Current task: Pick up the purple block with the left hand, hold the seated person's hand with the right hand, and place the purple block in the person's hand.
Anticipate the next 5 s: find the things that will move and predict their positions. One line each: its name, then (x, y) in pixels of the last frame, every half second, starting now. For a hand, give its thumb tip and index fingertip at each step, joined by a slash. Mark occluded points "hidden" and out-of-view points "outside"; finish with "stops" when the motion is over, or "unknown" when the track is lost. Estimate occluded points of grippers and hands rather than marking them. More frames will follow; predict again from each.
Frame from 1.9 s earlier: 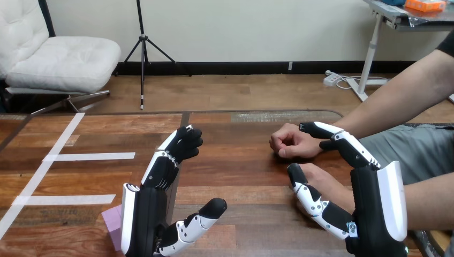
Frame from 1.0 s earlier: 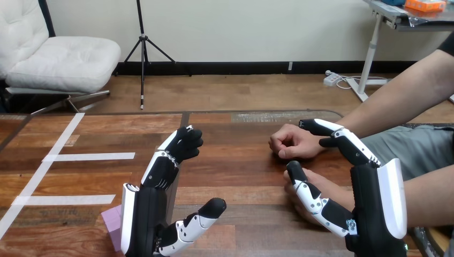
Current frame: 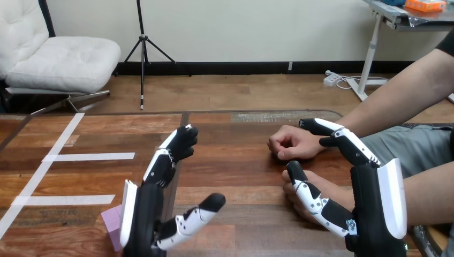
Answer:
left robot hand: (222, 197)/(191, 126) (204, 192)/(172, 126) (185, 192)/(143, 124) (182, 195)/(135, 127) (176, 199)/(127, 132) (174, 209)/(126, 144) (179, 222)/(136, 158) (183, 229)/(145, 170) (184, 224)/(146, 166) (186, 222)/(148, 165) (183, 221)/(143, 165)

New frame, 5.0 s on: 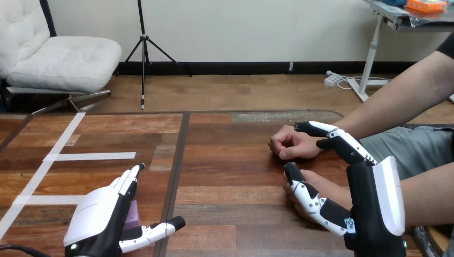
purple block: (123, 226) (123, 225) (123, 223) (122, 221) (121, 217) (118, 215) (116, 213) stops
left robot hand: (183, 221)/(143, 165) (184, 222)/(143, 167) (184, 222)/(143, 166) (180, 222)/(139, 167) (162, 217)/(135, 177) (154, 208)/(137, 185) (146, 199)/(138, 193) (141, 194)/(139, 198) (144, 196)/(140, 199) (147, 199)/(139, 200) (147, 201)/(140, 201)

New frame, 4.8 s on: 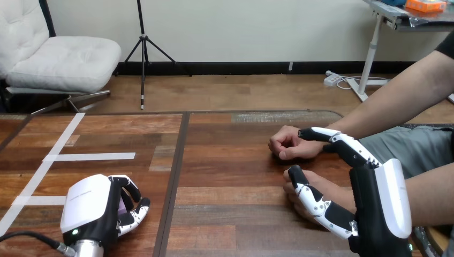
purple block: (113, 214) (113, 214) (113, 215) (113, 215) (113, 215) (114, 216) (114, 217) (114, 217) (116, 217) (126, 218) (135, 218)
left robot hand: (146, 199)/(139, 201) (149, 202)/(141, 201) (153, 205)/(143, 200) (155, 208)/(144, 200) (155, 210)/(143, 201) (156, 212)/(144, 201) (158, 215)/(144, 202) (158, 216)/(144, 202) (160, 218)/(145, 202) (171, 217)/(153, 198) (179, 213)/(159, 193)

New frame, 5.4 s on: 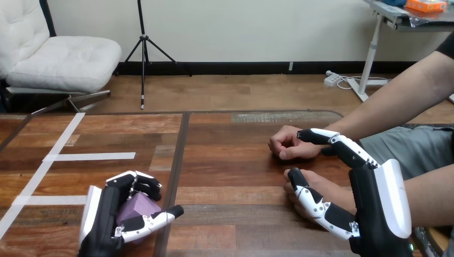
purple block: (140, 217) (137, 217) (139, 222) (141, 226) (144, 230) stops
left robot hand: (182, 209)/(160, 187) (178, 208)/(157, 185) (180, 205)/(159, 182) (183, 202)/(161, 179) (186, 200)/(164, 177) (194, 202)/(173, 177) (199, 210)/(181, 177) (199, 225)/(181, 177) (194, 237)/(174, 175) (189, 249)/(166, 173) (187, 248)/(165, 178)

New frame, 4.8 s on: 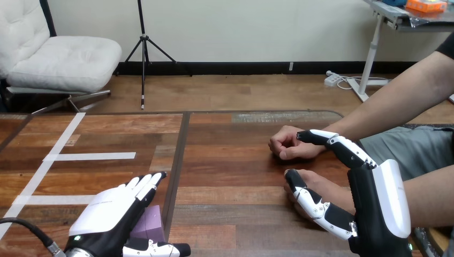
purple block: (146, 229) (146, 229) (145, 229) (145, 232) (145, 235) (146, 236) (147, 236) (152, 234) (156, 232) (157, 229) (162, 224)
left robot hand: (189, 249)/(165, 174) (185, 247)/(164, 185) (180, 228)/(167, 198) (180, 226)/(164, 202) (179, 225)/(161, 205) (179, 223)/(159, 207) (179, 222)/(160, 205) (183, 221)/(164, 201) (185, 218)/(166, 198) (185, 216)/(165, 194) (184, 209)/(162, 187)

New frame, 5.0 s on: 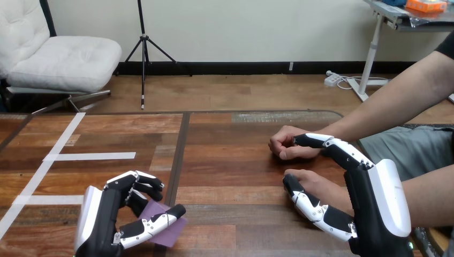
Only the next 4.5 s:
purple block: (162, 224) (171, 219) (175, 216) (177, 216) (179, 215) (179, 215) (179, 215) (177, 215) (173, 215) (170, 216)
left robot hand: (184, 209)/(162, 187) (188, 207)/(167, 186) (190, 205)/(170, 190) (191, 205)/(172, 190) (192, 204)/(174, 190) (192, 204)/(173, 189) (193, 205)/(173, 189) (193, 205)/(172, 187) (191, 205)/(168, 184) (188, 205)/(165, 181)
right robot hand: (287, 177)/(292, 141) (286, 177)/(292, 140) (286, 179)/(292, 140) (285, 184)/(292, 142) (285, 189)/(292, 143) (306, 212)/(311, 146) (325, 229)/(328, 153) (334, 234)/(335, 161) (331, 234)/(332, 162) (328, 235)/(329, 162)

